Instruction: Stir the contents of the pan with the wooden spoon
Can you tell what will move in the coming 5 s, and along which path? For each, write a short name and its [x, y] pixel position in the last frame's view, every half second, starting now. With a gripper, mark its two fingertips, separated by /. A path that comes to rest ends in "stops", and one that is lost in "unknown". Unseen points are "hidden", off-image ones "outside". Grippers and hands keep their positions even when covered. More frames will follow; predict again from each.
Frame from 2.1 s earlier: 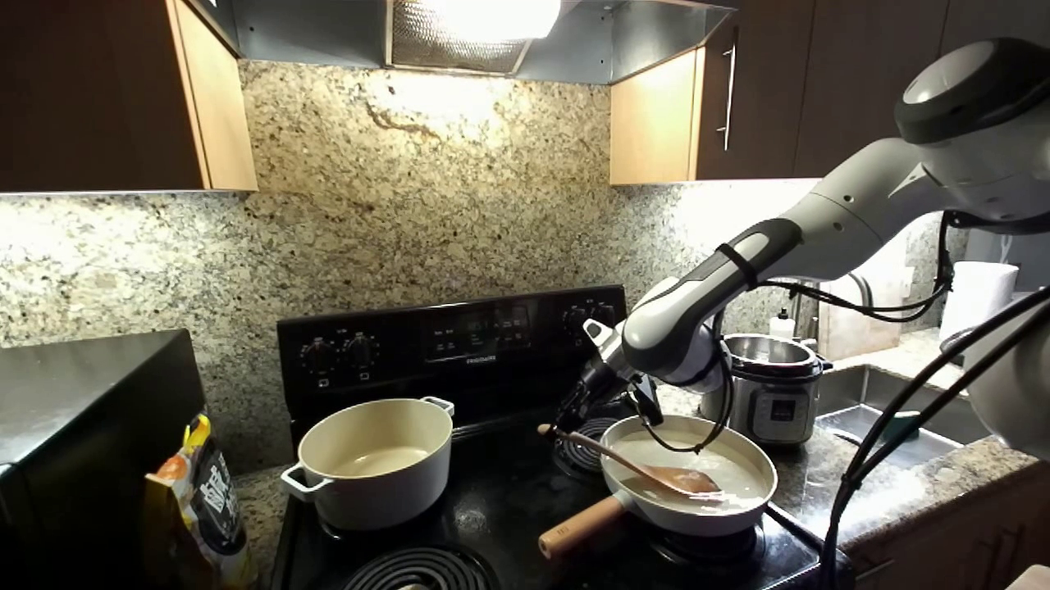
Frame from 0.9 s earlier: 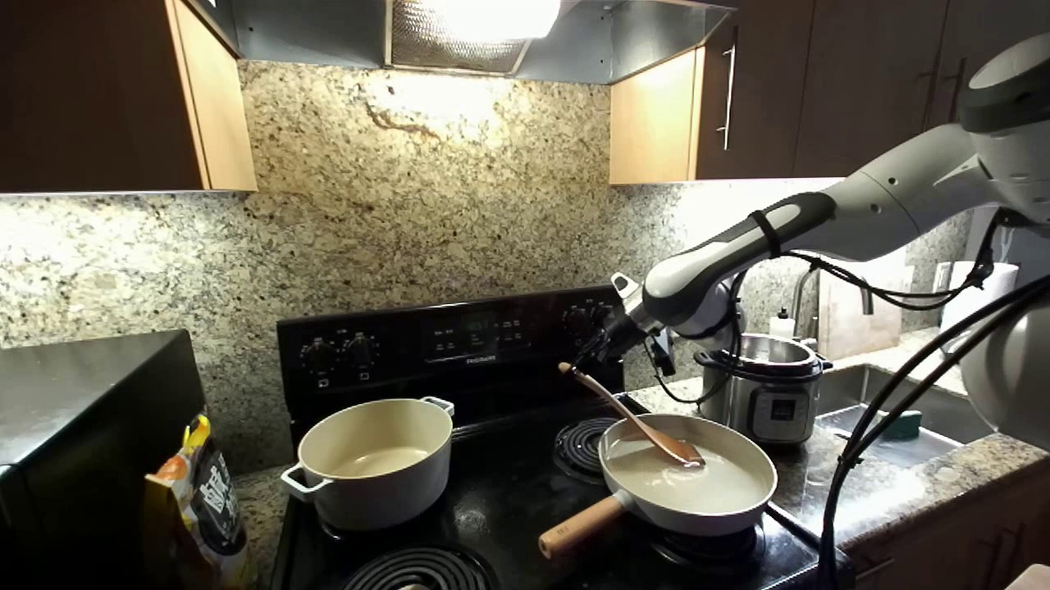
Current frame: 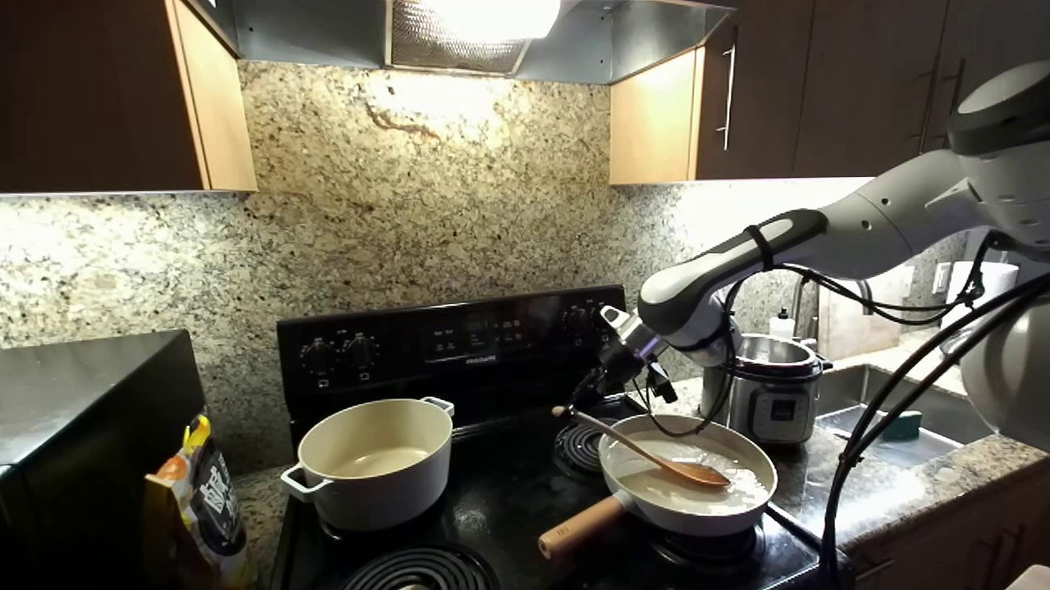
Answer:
wooden spoon: [646, 452] [634, 448] [639, 442] [631, 438] [637, 433] [648, 445] [635, 451] [623, 442] [637, 429] [657, 442] [640, 445]
gripper: [563, 415]/[562, 420] [552, 408]/[550, 413] [564, 397]/[561, 402] [556, 395]/[553, 400] [565, 386]/[561, 391] [576, 400]/[572, 405] [555, 414]/[552, 420] [547, 398]/[543, 403] [567, 383]/[564, 388] [582, 395]/[579, 400] [556, 415]/[553, 421]

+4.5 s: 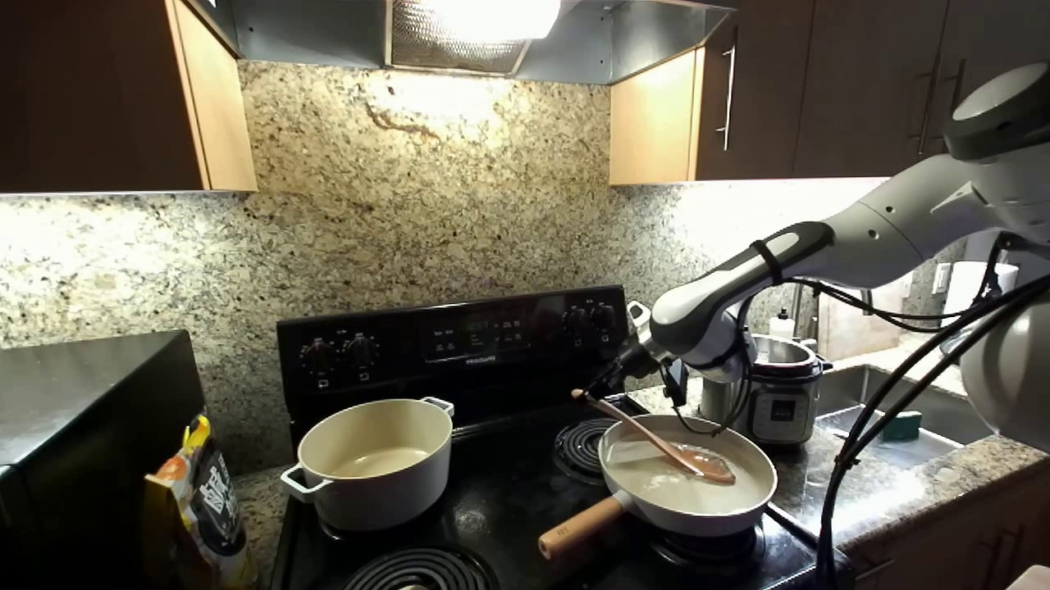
wooden spoon: [658, 442] [639, 445] [625, 448] [647, 454] [669, 461] [642, 463] [628, 452] [639, 438] [660, 442] [660, 454] [651, 448]
gripper: [582, 397]/[579, 402] [553, 416]/[551, 422] [544, 408]/[541, 414] [577, 401]/[574, 406] [584, 420]/[582, 426] [557, 429]/[555, 434] [543, 405]/[540, 410] [567, 386]/[563, 390] [589, 393]/[586, 397] [575, 413]/[572, 417] [550, 413]/[547, 417]

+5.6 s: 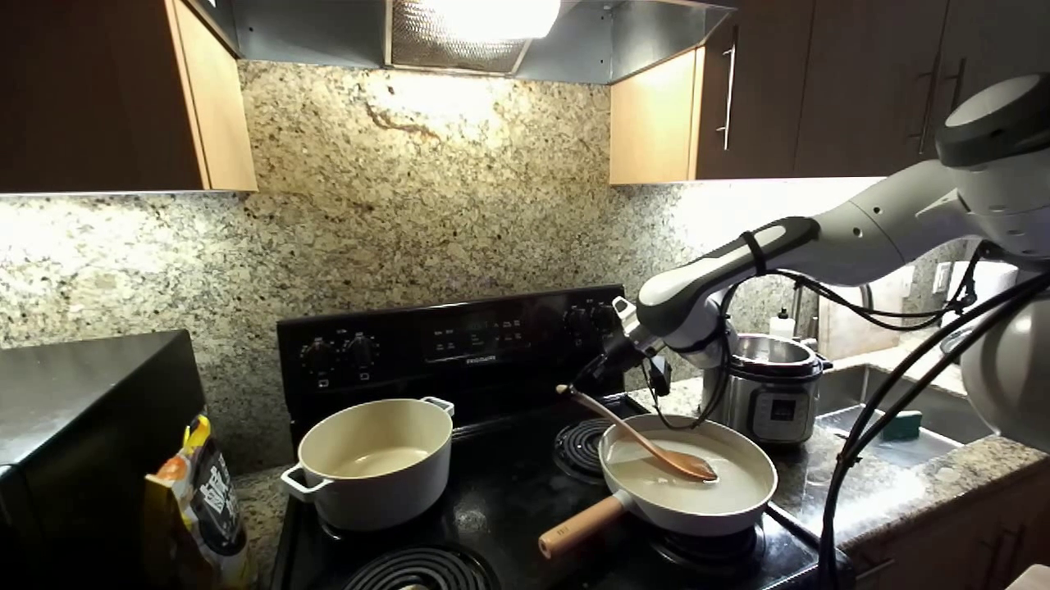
wooden spoon: [641, 441] [644, 451] [643, 458] [627, 446] [647, 439] [669, 444] [651, 450] [629, 443] [645, 429] [658, 427] [646, 429]
gripper: [566, 394]/[563, 397] [585, 401]/[582, 405] [557, 426]/[554, 430] [544, 409]/[541, 414] [576, 387]/[573, 391] [600, 394]/[597, 399] [574, 399]/[572, 404] [557, 389]/[556, 395] [576, 372]/[574, 378] [599, 367]/[597, 373] [588, 381]/[586, 387]

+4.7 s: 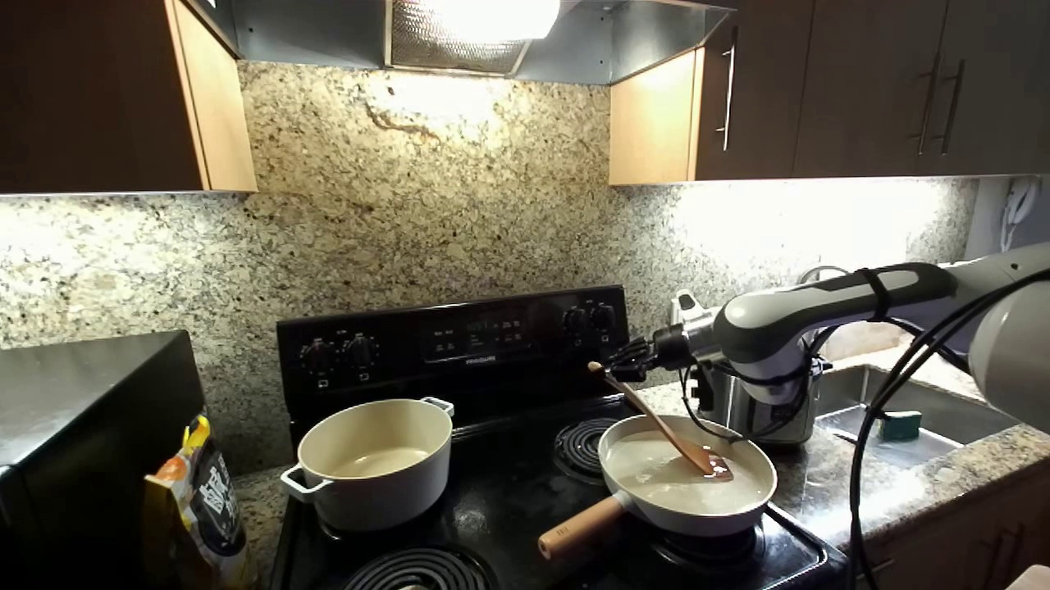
wooden spoon: [663, 426] [638, 430] [614, 434] [608, 430] [630, 427] [643, 439] [618, 448] [603, 436] [609, 423] [637, 425] [647, 438]
gripper: [598, 369]/[595, 375] [576, 387]/[575, 394] [542, 389]/[540, 396] [538, 370]/[535, 377] [567, 366]/[563, 372] [575, 381]/[572, 386] [545, 394]/[541, 399] [531, 378]/[527, 383] [546, 365]/[542, 370] [575, 367]/[571, 371] [581, 385]/[577, 389]

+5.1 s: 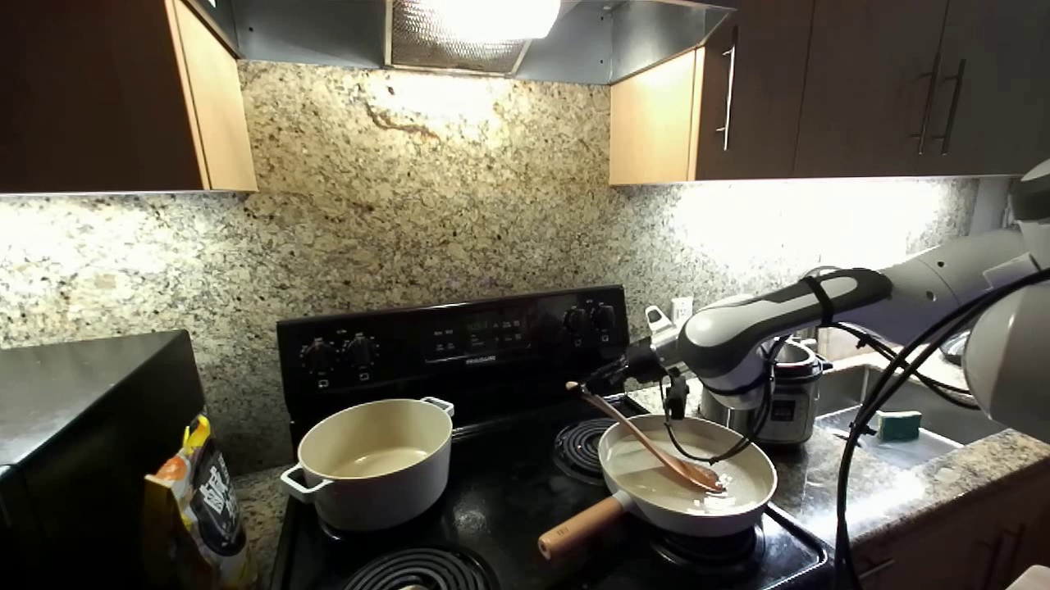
wooden spoon: [648, 442] [634, 450] [627, 436] [636, 440] [646, 444] [654, 447] [640, 447] [640, 435] [640, 423] [647, 430] [648, 433]
gripper: [576, 389]/[573, 393] [558, 397]/[555, 401] [559, 380]/[555, 384] [573, 378]/[569, 381] [581, 389]/[578, 393] [578, 398]/[575, 402] [564, 395]/[562, 400] [555, 377]/[553, 383] [574, 372]/[572, 378] [581, 377]/[579, 382] [578, 380]/[576, 385]

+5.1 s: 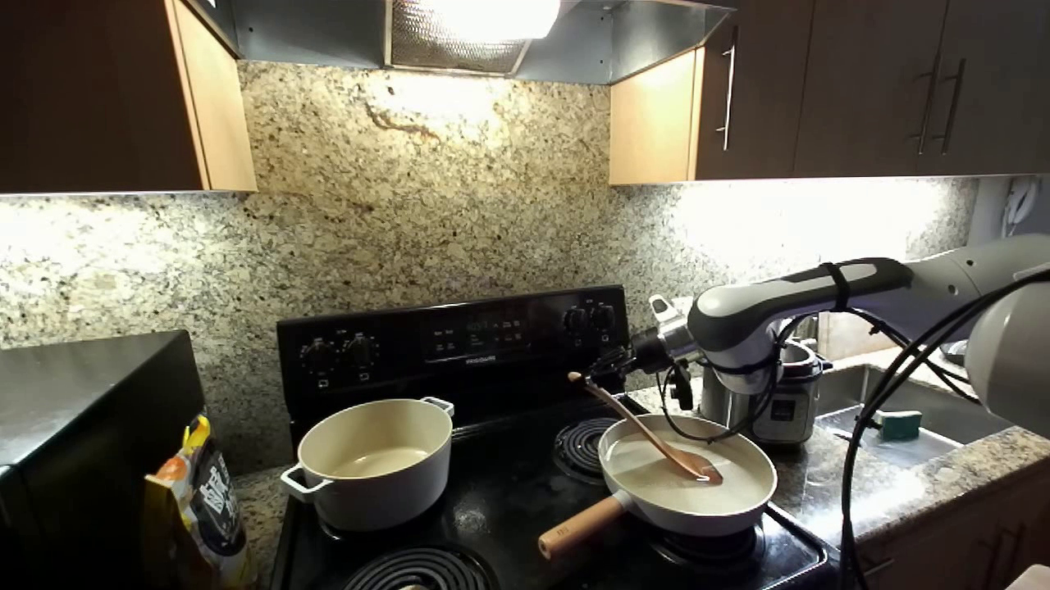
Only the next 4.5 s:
wooden spoon: [648, 434] [645, 434] [633, 436] [626, 426] [632, 424] [635, 430] [632, 438] [673, 465] stops
gripper: [578, 380]/[576, 385] [576, 380]/[574, 385] [563, 379]/[561, 384] [560, 366]/[558, 370] [566, 362]/[564, 366] [567, 383]/[564, 386] [556, 397]/[553, 401] [560, 394]/[553, 404] [568, 380]/[557, 396] [569, 354]/[552, 370]

